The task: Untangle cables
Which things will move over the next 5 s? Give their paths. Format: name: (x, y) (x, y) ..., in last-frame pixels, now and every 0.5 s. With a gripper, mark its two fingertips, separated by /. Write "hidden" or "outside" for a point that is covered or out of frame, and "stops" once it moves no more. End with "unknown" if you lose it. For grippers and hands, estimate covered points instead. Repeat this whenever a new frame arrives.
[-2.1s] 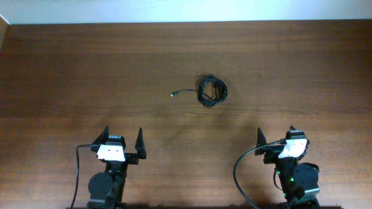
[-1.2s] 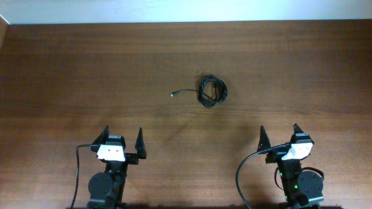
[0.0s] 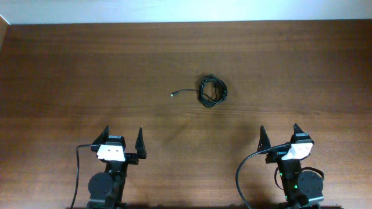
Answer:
robot's left gripper: (109, 127)/(139, 128) (109, 127)/(139, 128) (109, 127)/(139, 128) (109, 127)/(139, 128) (109, 127)/(139, 128) (109, 127)/(139, 128) (109, 127)/(139, 128) (109, 127)/(139, 128) (110, 124)/(141, 126) (105, 111)/(141, 121) (161, 106)/(161, 106)
robot's right gripper: (263, 127)/(293, 125) (263, 127)/(293, 125) (263, 127)/(293, 125) (263, 127)/(293, 125) (263, 127)/(293, 125) (263, 127)/(293, 125) (263, 127)/(293, 125) (263, 127)/(293, 125) (262, 127)/(292, 125) (275, 123)/(311, 116) (242, 99)/(242, 99)

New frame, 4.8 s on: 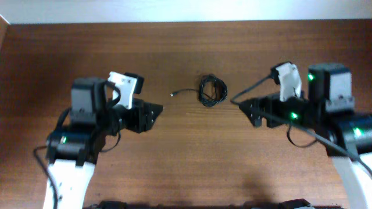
tangled black cables: (212, 91) (214, 96) (216, 101) (214, 104) (212, 105) (209, 106) (211, 108) (216, 112) (208, 113) (205, 116) (214, 122)
robot's left gripper: (142, 102)/(160, 107) (185, 100)/(195, 102) (200, 95)/(203, 96) (199, 109)/(199, 109) (196, 104)/(196, 104) (197, 97)/(197, 97) (198, 102)/(198, 102) (203, 105)/(203, 105) (196, 106)/(196, 106) (187, 111)/(187, 111) (206, 119)/(206, 119)
robot's right gripper: (241, 104)/(265, 98) (224, 88)/(237, 88) (235, 92)/(253, 97) (235, 118)/(250, 121) (216, 105)/(223, 108) (232, 111)/(232, 111) (227, 104)/(229, 105) (226, 95)/(226, 95) (239, 104)/(241, 104) (230, 107)/(233, 108) (214, 98)/(224, 105)

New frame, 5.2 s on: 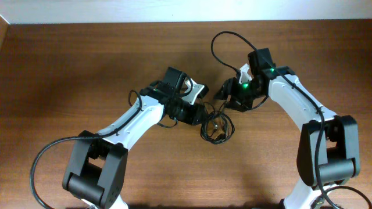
tangled black cables: (217, 124) (217, 127) (220, 115) (218, 109) (219, 120) (221, 121) (222, 114) (216, 107) (210, 107) (204, 111) (197, 116)
robot's left gripper: (207, 120)/(207, 120) (208, 121)/(208, 121) (210, 118)/(210, 118) (200, 111)/(200, 111) (215, 113)/(215, 113) (215, 107)/(215, 107) (214, 105)/(214, 105) (208, 99)/(208, 99) (209, 100)/(209, 100) (201, 95)/(201, 95) (170, 117)/(170, 117)
robot's right gripper: (214, 97)/(224, 105) (213, 105)/(220, 112) (221, 92)/(221, 92) (236, 96)/(236, 95) (223, 105)/(223, 105) (223, 107)/(240, 105) (219, 129)/(230, 124) (216, 117)/(227, 113) (215, 107)/(226, 103) (225, 107)/(225, 107) (231, 101)/(231, 101)

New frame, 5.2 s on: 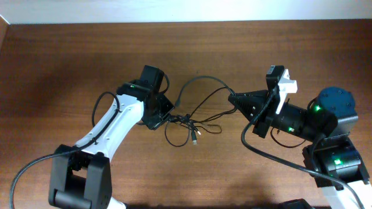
tangled black cables: (195, 117) (206, 117) (201, 137) (198, 138) (198, 139) (207, 142) (212, 142) (213, 142) (214, 142) (213, 142) (208, 142)
robot's left gripper: (167, 118)/(167, 118) (153, 119)/(153, 119) (159, 118)/(172, 110) (161, 125)/(173, 118) (174, 119)/(175, 118) (179, 129)/(179, 129) (189, 133)/(189, 133) (189, 133)/(189, 133) (191, 133)/(191, 133) (190, 132)/(190, 132) (185, 128)/(185, 128)
robot's right gripper: (231, 96)/(231, 96) (270, 102)/(270, 102) (240, 128)/(244, 130) (213, 148)/(221, 142) (200, 160)/(205, 147) (189, 170)/(192, 155) (194, 167)/(200, 153) (200, 152)/(209, 145) (199, 150)/(204, 147) (200, 149)/(200, 149) (196, 128)/(197, 128)

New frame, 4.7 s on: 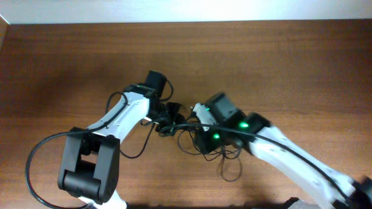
tangled black cables: (210, 143) (207, 142) (210, 143) (212, 144) (212, 144) (212, 133) (213, 126) stops
robot's left gripper: (189, 130)/(189, 130) (182, 129)/(182, 129) (181, 130)/(183, 128) (176, 130)/(192, 125) (182, 128)/(189, 126) (196, 116)/(196, 116) (182, 117)/(182, 117) (167, 108)/(196, 111) stops
robot's right gripper: (195, 143)/(195, 143) (225, 123)/(225, 123) (252, 139)/(270, 139) (245, 117)/(273, 117) stops

